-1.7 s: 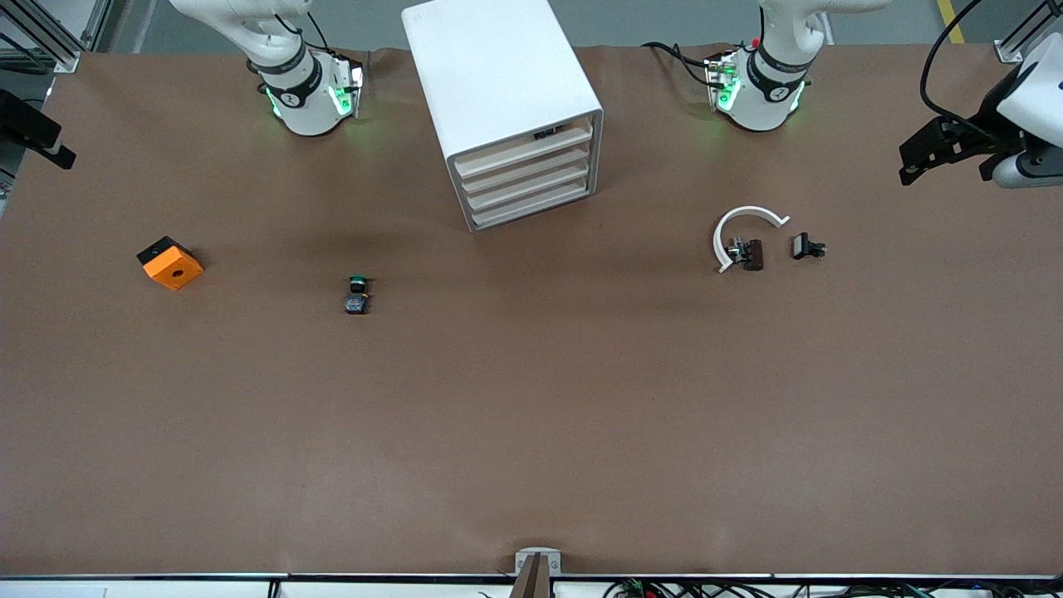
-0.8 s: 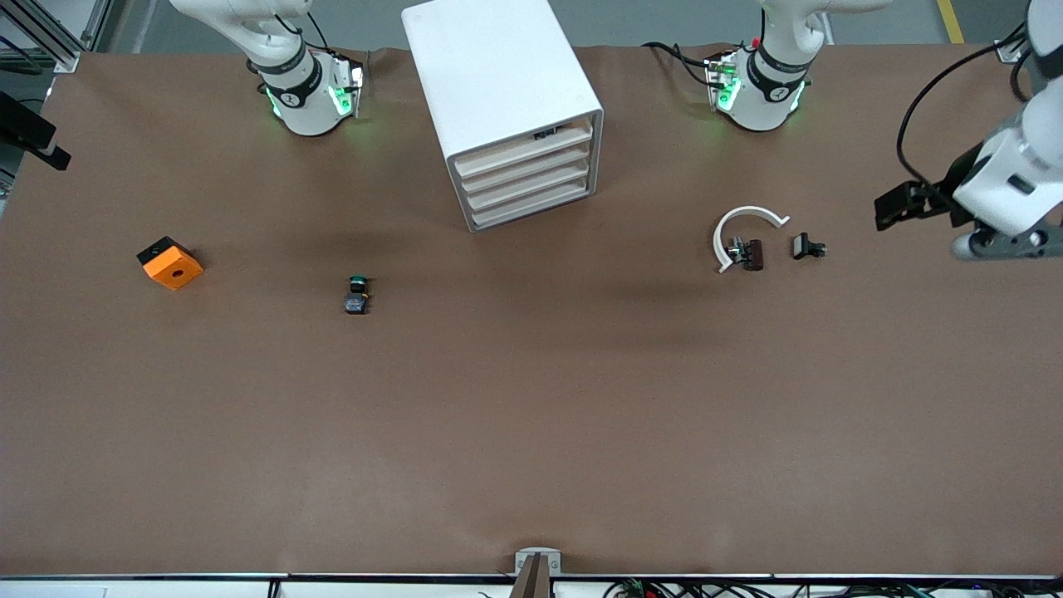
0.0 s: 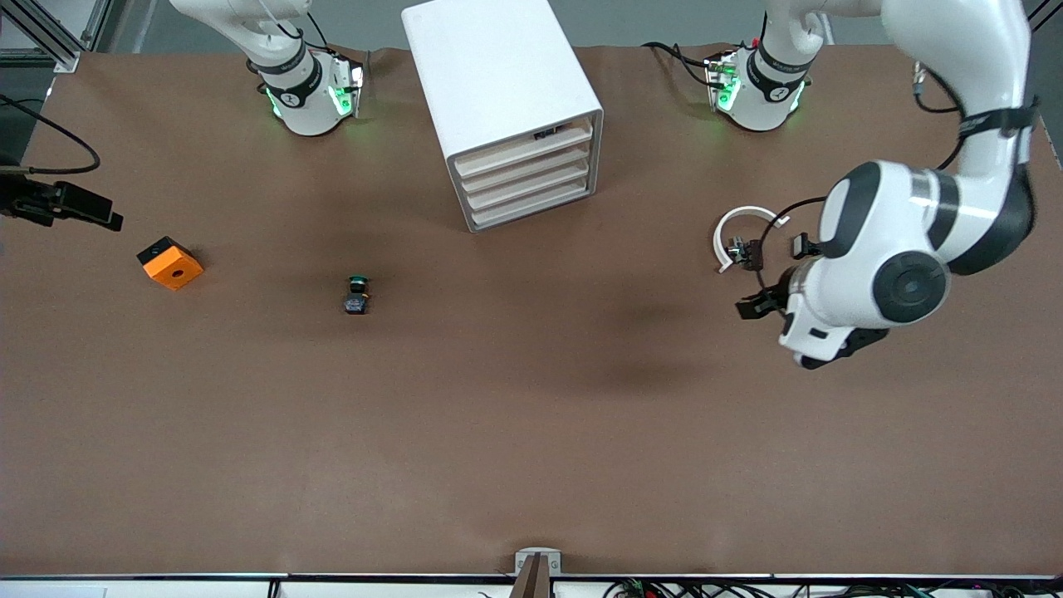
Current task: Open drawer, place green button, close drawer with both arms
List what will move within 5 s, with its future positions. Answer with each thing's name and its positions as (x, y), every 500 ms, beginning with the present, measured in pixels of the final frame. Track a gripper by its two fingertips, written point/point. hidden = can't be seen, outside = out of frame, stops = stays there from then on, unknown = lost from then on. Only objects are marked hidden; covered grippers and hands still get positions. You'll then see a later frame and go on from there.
white drawer: (513, 146) (513, 146) (513, 146) (513, 146) (513, 146) (513, 146) (513, 146) (515, 150) (517, 154) (522, 166) (530, 189)
robot's left gripper: (745, 301)/(793, 278) (678, 311)/(711, 274) (617, 303)/(626, 259) (569, 274)/(573, 232) (548, 245)/(550, 207) (536, 223)/(537, 194) (534, 202)/(534, 181) (531, 189)/(531, 176) (534, 187)/(533, 182) (542, 205)/(541, 200) (550, 232)/(550, 227)
robot's right gripper: (55, 220)/(119, 224) (79, 235)/(140, 239) (167, 252)/(225, 254) (233, 266)/(283, 272) (294, 275)/(340, 280) (332, 291)/(374, 297) (337, 296)/(379, 301) (334, 296)/(376, 300) (324, 298)/(366, 303) (326, 300)/(368, 305) (335, 303)/(362, 306)

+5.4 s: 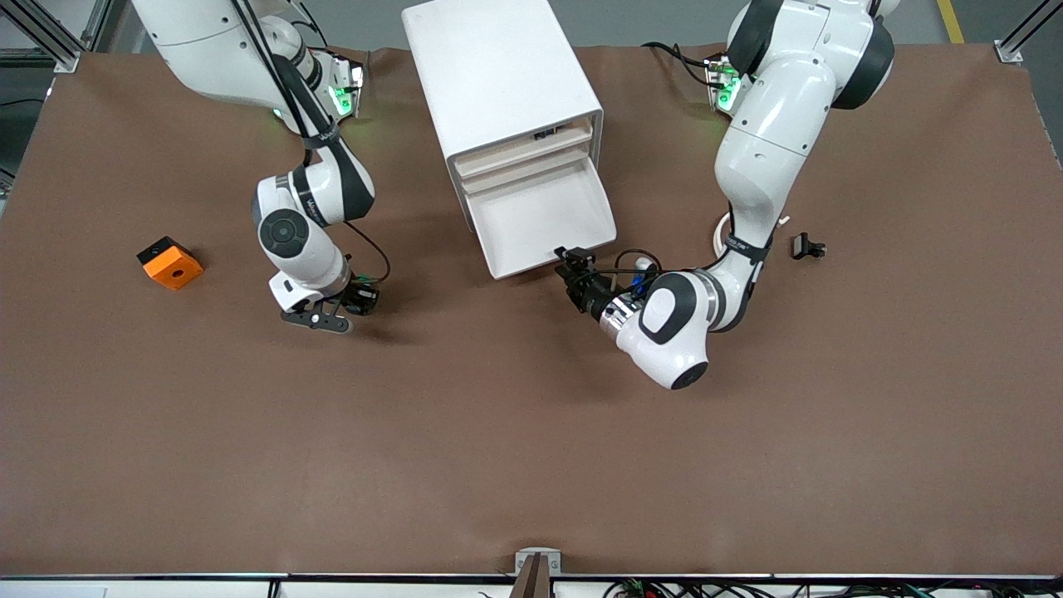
green push button: (360, 294) (380, 283) (437, 252) (511, 217) (553, 204) (572, 206) (576, 216) stops
robot's left gripper: (556, 263)/(556, 249) (588, 315)/(586, 274) (651, 342)/(662, 291) (718, 331)/(756, 288) (784, 313)/(844, 292) (862, 289)/(928, 279) (876, 271)/(943, 268) (825, 250)/(892, 253) (790, 276)/(852, 281) (692, 293)/(747, 298) (619, 303)/(666, 301)
robot's right gripper: (345, 304)/(362, 307) (361, 292)/(380, 300) (418, 260)/(436, 273) (494, 215)/(509, 230) (542, 199)/(553, 215) (558, 205)/(567, 221) (561, 212)/(569, 229) (561, 215)/(568, 232) (560, 209)/(575, 238) (538, 218)/(567, 252) (470, 259)/(511, 289)

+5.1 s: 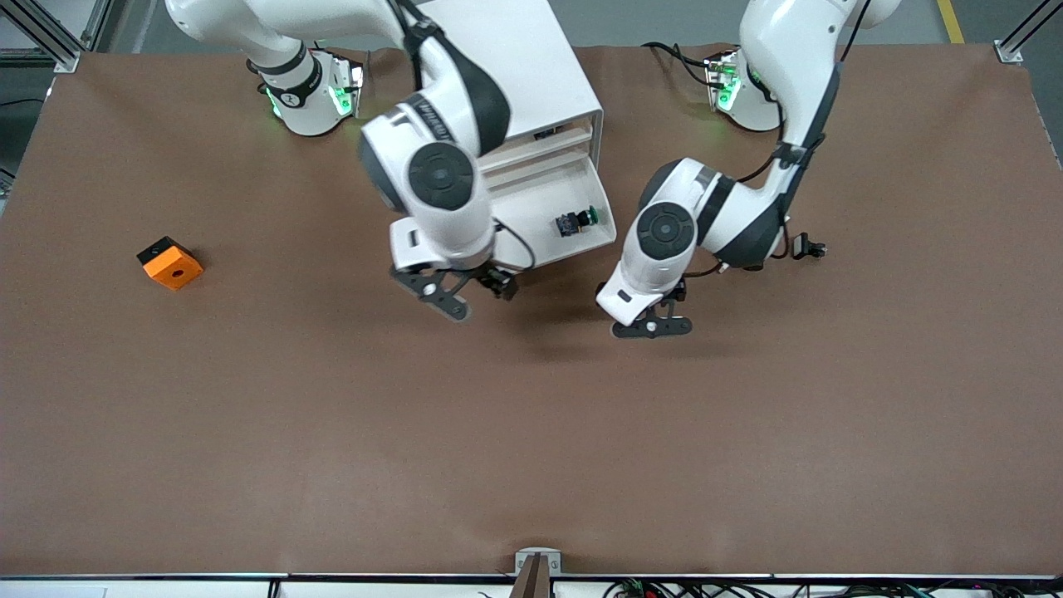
white drawer: (536, 208) (536, 208) (535, 202) (528, 185) (520, 163) (515, 149) stops
robot's left gripper: (611, 304)/(658, 300) (569, 289)/(611, 279) (545, 266)/(586, 256) (540, 240)/(580, 230) (526, 211)/(566, 202) (522, 208)/(561, 196) (557, 268)/(599, 249) (647, 320)/(694, 298) (741, 332)/(798, 320) (819, 293)/(885, 287) (850, 236)/(920, 229)
robot's right gripper: (452, 265)/(496, 293) (296, 292)/(352, 303) (153, 299)/(214, 293) (80, 265)/(146, 259) (70, 265)/(136, 261) (60, 264)/(126, 263) (44, 255)/(104, 256) (30, 222)/(96, 221) (21, 189)/(91, 188) (17, 188)/(91, 186) (12, 180)/(83, 187)

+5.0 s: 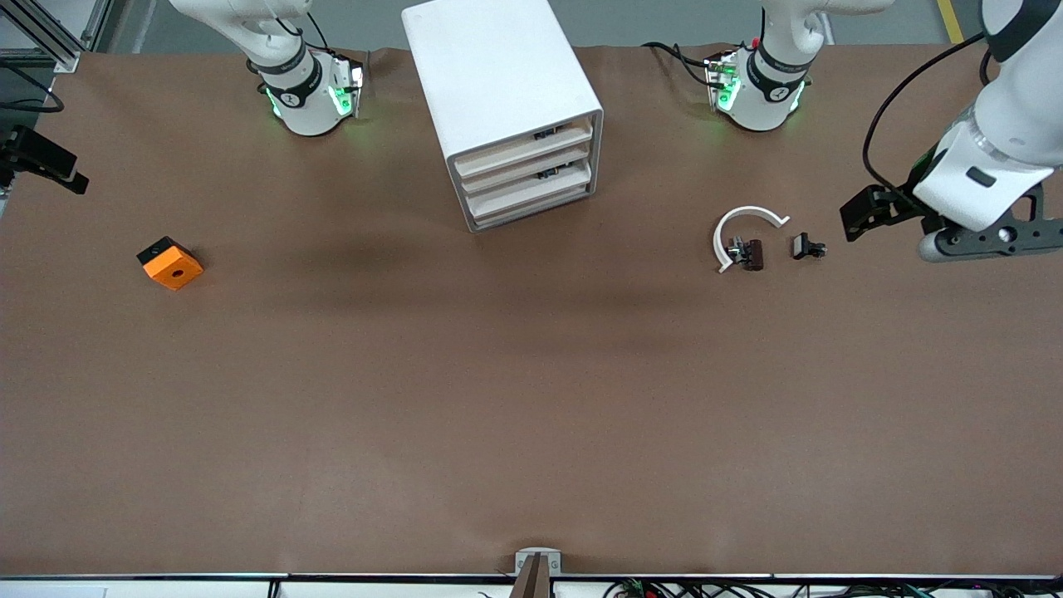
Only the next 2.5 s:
robot's left gripper: (850, 236)/(920, 230) (863, 189)/(935, 183) (870, 184)/(943, 178) (885, 185)/(958, 180) (885, 185)/(959, 180) (878, 179)/(950, 176)

